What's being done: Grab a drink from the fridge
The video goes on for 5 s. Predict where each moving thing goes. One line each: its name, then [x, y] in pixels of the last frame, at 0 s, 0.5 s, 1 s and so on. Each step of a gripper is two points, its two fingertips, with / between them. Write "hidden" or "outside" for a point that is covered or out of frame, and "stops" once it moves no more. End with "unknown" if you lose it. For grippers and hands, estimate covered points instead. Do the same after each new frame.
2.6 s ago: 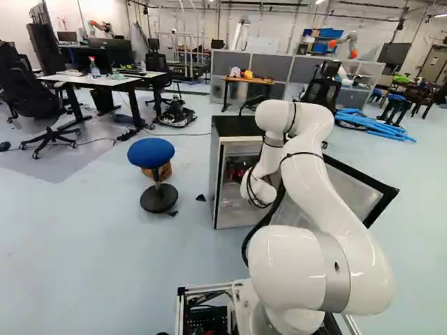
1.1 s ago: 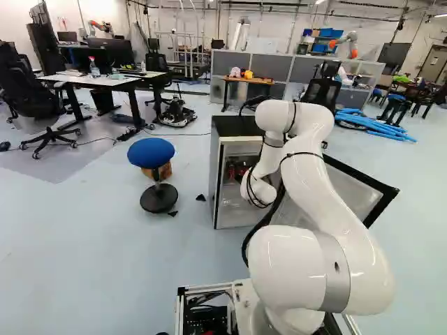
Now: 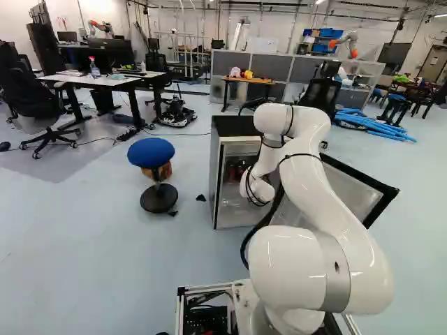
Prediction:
red soda can: [240, 173] [240, 173] [240, 173] [241, 173] [241, 174] [242, 174] [243, 175] [244, 175] [247, 176] [249, 177] [252, 176]
robot's right gripper: [235, 171]/[245, 171] [234, 170]/[245, 169] [236, 170]/[243, 169] [236, 171]/[243, 171] [237, 172]/[244, 171] [238, 172]/[246, 172] [239, 174]/[247, 174] [240, 170]/[248, 170] [242, 171]/[251, 171] [245, 172]/[254, 172] [248, 170]/[257, 170]

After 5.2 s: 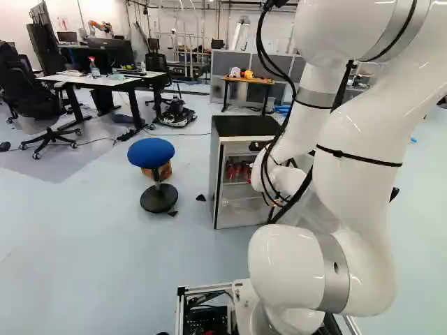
red soda can: [253, 176] hidden hidden hidden hidden hidden hidden hidden hidden [257, 132] [256, 129]
robot's right gripper: [248, 169]/[258, 168] [250, 165]/[260, 165] [252, 160]/[261, 160] [252, 153]/[262, 152] [253, 146]/[263, 146] [254, 142]/[264, 141] [254, 137]/[264, 137] [253, 133]/[263, 132] [254, 130]/[263, 129] [253, 127]/[263, 126] [251, 122]/[260, 121]

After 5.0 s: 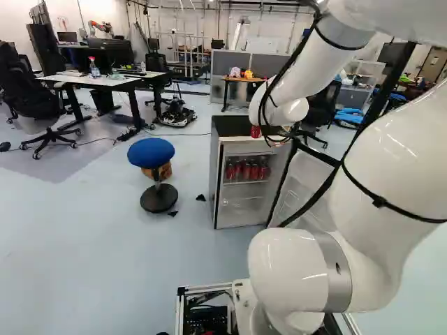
red soda can: [256, 129] [251, 128] [246, 126] [242, 123] stops
robot's right gripper: [251, 122]/[260, 121] [246, 121]/[255, 120] [242, 118]/[250, 118] [239, 116]/[247, 116] [237, 114]/[245, 115] [237, 113]/[245, 115] [237, 115]/[244, 116] [231, 114]/[250, 116] [234, 116]/[257, 119] [241, 123]/[265, 126] [250, 124]/[276, 125]

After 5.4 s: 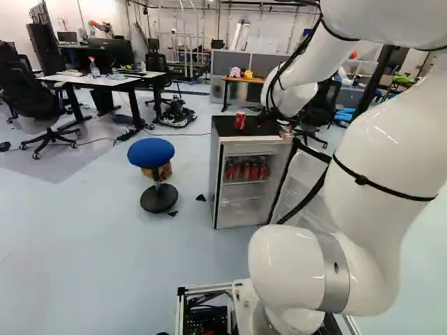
robot's right gripper: [259, 125]/[286, 127] [271, 130]/[301, 134] [282, 135]/[314, 142] [292, 137]/[324, 148] [304, 138]/[337, 150] [315, 139]/[349, 152] [326, 138]/[359, 152] [332, 143]/[364, 156] [337, 144]/[369, 158] [339, 146]/[370, 159] [337, 153]/[366, 167]

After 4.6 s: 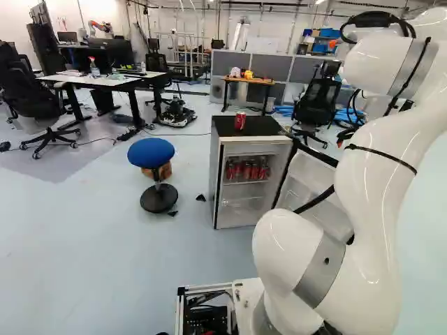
mini fridge door: [324, 204] [324, 204] [324, 204] [324, 204] [324, 204] [322, 205] [316, 207] [306, 208] [297, 209] [286, 211] [275, 211]
robot's right gripper: [339, 147]/[369, 160] [336, 155]/[365, 169] [334, 158]/[363, 173] [331, 162]/[360, 177] [330, 163]/[359, 178] [328, 164]/[358, 180] [325, 166]/[355, 181] [321, 168]/[351, 183] [316, 169]/[346, 185] [309, 172]/[340, 188] [301, 175]/[332, 191]

